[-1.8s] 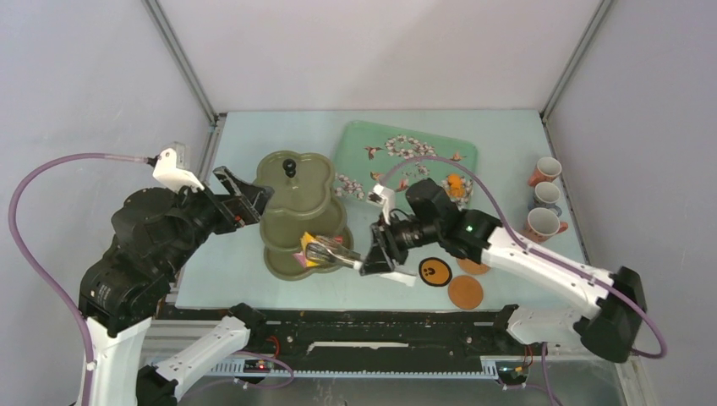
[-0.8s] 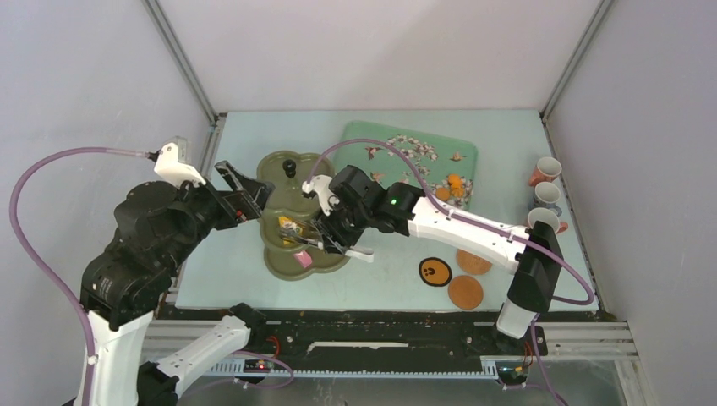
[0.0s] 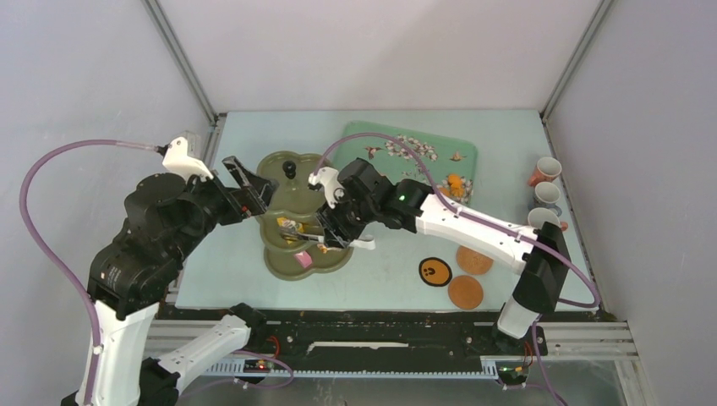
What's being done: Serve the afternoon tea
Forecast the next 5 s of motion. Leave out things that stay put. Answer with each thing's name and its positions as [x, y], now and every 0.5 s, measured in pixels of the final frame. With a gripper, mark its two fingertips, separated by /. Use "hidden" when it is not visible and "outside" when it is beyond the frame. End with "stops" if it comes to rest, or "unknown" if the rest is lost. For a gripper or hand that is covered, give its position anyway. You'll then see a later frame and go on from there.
metal tongs: [325, 237] [336, 238] [365, 240] [426, 229] [465, 194] [472, 185] [468, 184] [465, 188] [435, 180] [404, 171] [375, 170]
orange fish-shaped cookie: [454, 182] [454, 182] [454, 182] [454, 182] [454, 182] [454, 182] [454, 182] [454, 182] [417, 170] [378, 159] [347, 155]
robot's left gripper: [244, 189]/[278, 179] [249, 184]/[283, 175] [249, 184]/[283, 174] [240, 173]/[276, 164] [240, 163]/[279, 156] [237, 164]/[276, 159] [238, 163]/[277, 159] [238, 163]/[278, 159] [237, 162]/[277, 157] [231, 175]/[268, 168] [232, 179]/[267, 169]
robot's right gripper: [326, 244]/[335, 231] [334, 248]/[342, 235] [359, 252]/[366, 240] [427, 230]/[437, 225] [462, 187]/[473, 189] [466, 181]/[480, 182] [463, 185]/[477, 186] [459, 190]/[472, 190] [457, 181]/[468, 183] [407, 175]/[414, 180] [353, 169]/[360, 167]

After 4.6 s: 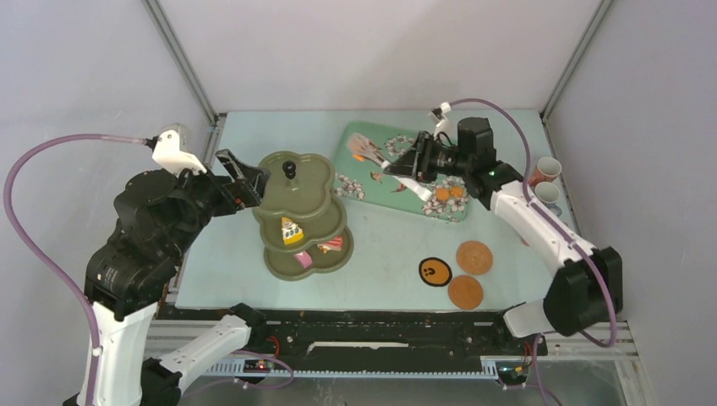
metal tongs: [388, 166] [370, 172] [353, 177] [342, 181] [341, 177] [354, 161] [397, 157] [454, 195] [460, 201] [457, 201] [453, 201]
orange fish-shaped cookie: [358, 151] [342, 156] [326, 161] [316, 164] [313, 167] stops
robot's right gripper: [386, 170]/[393, 173] [344, 171]/[352, 168] [340, 187]/[350, 181] [338, 188]/[348, 181] [336, 188]/[349, 178] [346, 168]/[359, 161] [417, 145]/[431, 142] [459, 202]/[471, 203] [455, 206]/[468, 208] [452, 207]/[465, 208] [448, 206]/[461, 205]

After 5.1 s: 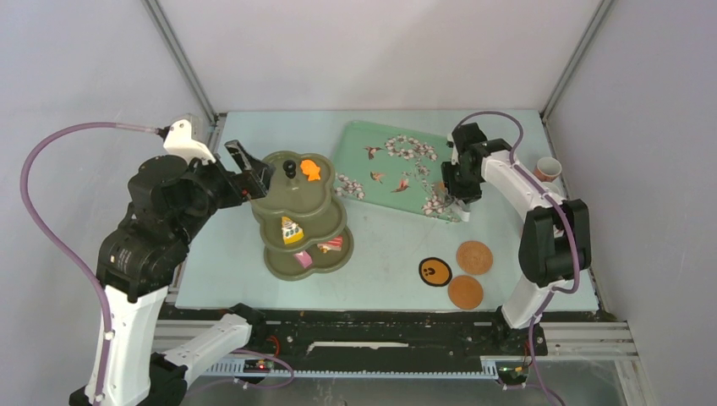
metal tongs: [453, 201] [450, 197] [450, 197] [459, 188] [432, 184] [380, 186] [347, 199] [346, 206] [346, 202] [359, 194] [442, 165]
round orange cookie: [440, 188] [439, 187] [439, 187] [445, 178] [406, 168] [341, 161] [306, 179] [309, 190] [308, 191] [305, 196] [305, 196]
robot's right gripper: [447, 204]/[460, 203] [444, 197]/[458, 197] [445, 199]/[457, 199] [457, 186]/[468, 190] [448, 176]/[455, 182] [373, 199]/[379, 197] [343, 206]/[352, 199] [345, 217]/[355, 209] [344, 211]/[354, 202] [347, 205]/[357, 196] [437, 167]/[450, 164]

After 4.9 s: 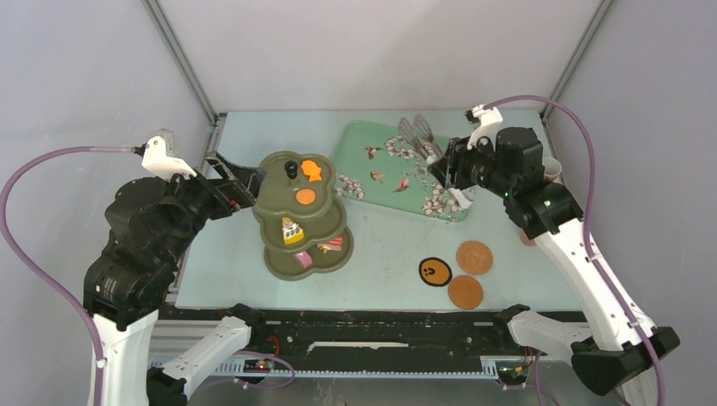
metal tongs: [438, 160] [466, 193] [467, 193] [465, 194] [464, 197] [464, 194] [463, 189] [472, 188] stops
robot's right gripper: [429, 167]/[442, 163] [464, 199]/[477, 200] [465, 196]/[479, 195] [461, 200]/[475, 199] [459, 201]/[473, 201] [459, 197]/[472, 198] [455, 188]/[463, 194] [467, 191]/[477, 194] [473, 187]/[483, 190] [472, 188]/[485, 190] [466, 191]/[479, 192]

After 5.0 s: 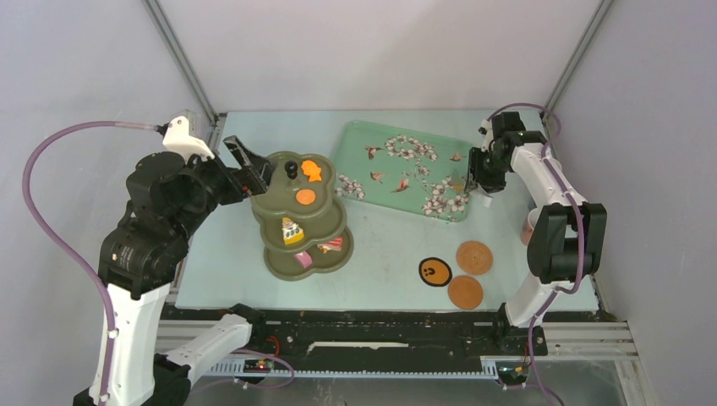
metal tongs: [472, 187] [473, 187] [471, 188] [469, 188] [467, 188] [449, 185] [367, 204] [312, 199] [308, 209] stops
orange flower-shaped cookie: [458, 184] [458, 184] [457, 183] [456, 181] [455, 179] [429, 166] [325, 178] [270, 177] [271, 191] stops
robot's left gripper: [241, 168]/[276, 159] [241, 168]/[276, 159] [240, 168]/[276, 159] [239, 168]/[275, 159] [238, 167]/[273, 157] [234, 169]/[269, 159] [228, 172]/[260, 160] [219, 183]/[251, 170] stops
robot's right gripper: [466, 191]/[479, 192] [468, 191]/[481, 192] [464, 193]/[477, 195] [460, 198]/[474, 199] [461, 192]/[474, 194] [443, 187]/[453, 191] [362, 213]/[368, 205] [310, 211]/[319, 200] stops

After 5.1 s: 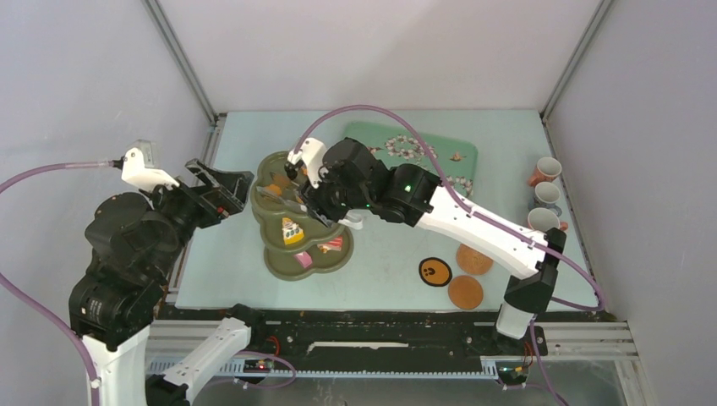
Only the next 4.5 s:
metal tongs: [308, 203] [376, 175] [413, 173] [402, 210] [391, 245] [380, 260] [372, 264] stops
robot's left gripper: [219, 183]/[251, 170] [220, 182]/[252, 168] [225, 178]/[257, 164] [233, 178]/[263, 163] [230, 188]/[259, 173] [234, 196]/[263, 181] [230, 202]/[259, 188] [229, 214]/[260, 206] [239, 221]/[271, 225] [245, 218]/[276, 227]
robot's right gripper: [309, 213]/[319, 199] [333, 195]/[344, 181] [435, 182]/[448, 176] [404, 249]/[414, 245] [386, 255]/[396, 250] [375, 270]/[388, 265] [366, 271]/[387, 266] [384, 239]/[411, 238] [448, 229]/[477, 239] [426, 254]/[449, 259]

